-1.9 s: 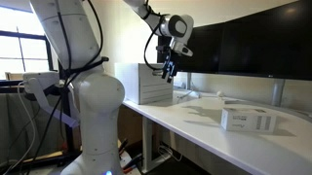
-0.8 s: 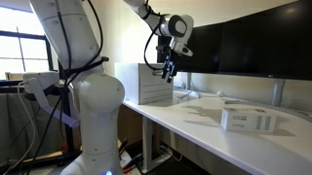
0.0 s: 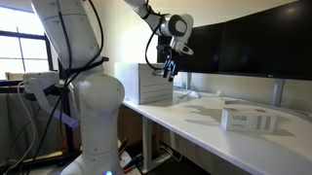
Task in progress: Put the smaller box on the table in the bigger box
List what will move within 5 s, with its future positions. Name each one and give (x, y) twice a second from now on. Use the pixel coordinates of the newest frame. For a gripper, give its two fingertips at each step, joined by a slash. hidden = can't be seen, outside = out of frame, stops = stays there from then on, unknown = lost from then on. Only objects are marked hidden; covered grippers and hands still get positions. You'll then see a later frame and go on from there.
gripper: (170, 82)/(165, 78) (183, 76)/(177, 72) (198, 72)/(190, 70) (206, 71)/(201, 69) (201, 60)/(200, 60) (192, 52)/(195, 53) (186, 52)/(189, 52) stops

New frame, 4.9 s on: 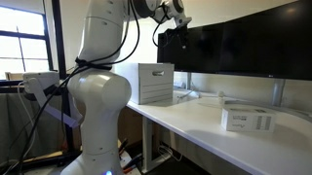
gripper: (186, 52)/(189, 52) (187, 52)/(190, 52) (188, 52)/(190, 53) (200, 46)/(201, 48) (204, 46)/(202, 50) (224, 45)/(217, 52) (238, 55)/(229, 61) (242, 68)/(235, 72) (238, 71)/(233, 74) (247, 79)/(240, 82) (250, 94)/(243, 95)

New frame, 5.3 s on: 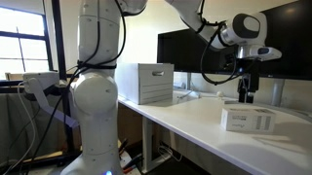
small white printed box: (249, 119) (248, 119) (248, 119) (247, 118) (243, 112) (237, 100) (227, 83) (215, 65) (207, 59) (208, 57) (209, 54)
gripper: (249, 103)/(242, 103) (249, 112)/(243, 109) (246, 118)/(241, 114) (243, 124)/(240, 121) (240, 119)/(237, 117) (235, 106)/(232, 105) (224, 85)/(221, 87) (214, 68)/(209, 71) (208, 61)/(202, 64) (209, 60)/(203, 64) (213, 57)/(205, 60)

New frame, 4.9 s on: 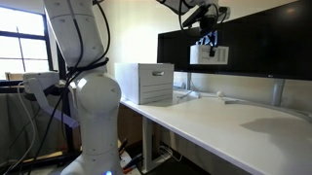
small white printed box: (209, 55) (211, 50) (208, 48) (204, 39) (199, 35) (190, 41) (181, 43) (172, 44) (169, 45) (169, 46) (165, 49)
gripper: (212, 58)/(204, 61) (218, 53)/(207, 56) (214, 52)/(203, 54) (210, 42)/(199, 44) (205, 39)/(196, 40) (195, 46)/(187, 46) (186, 47)/(179, 47) (176, 48)/(169, 48) (173, 49)/(167, 50) (174, 50)/(167, 50) (169, 52)/(162, 53)

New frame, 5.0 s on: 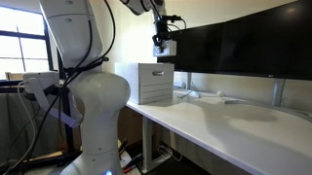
small white printed box: (165, 49) (153, 52) (148, 58) (146, 61) (148, 61) (148, 63) (149, 65) (150, 66) stops
gripper: (169, 52)/(162, 53) (157, 55)/(151, 56) (152, 60)/(146, 61) (150, 62)/(143, 63) (152, 63)/(145, 63) (152, 66)/(145, 67) (153, 67)/(146, 67) (154, 67)/(147, 67) (155, 66)/(145, 67) (155, 66)/(144, 66) (155, 63)/(144, 63)

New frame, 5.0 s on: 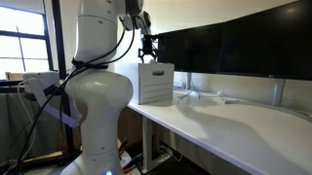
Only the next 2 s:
gripper: (155, 63)/(144, 63) (154, 56)/(144, 58) (150, 52)/(140, 55) (147, 52)/(137, 55) (147, 52)/(137, 55)

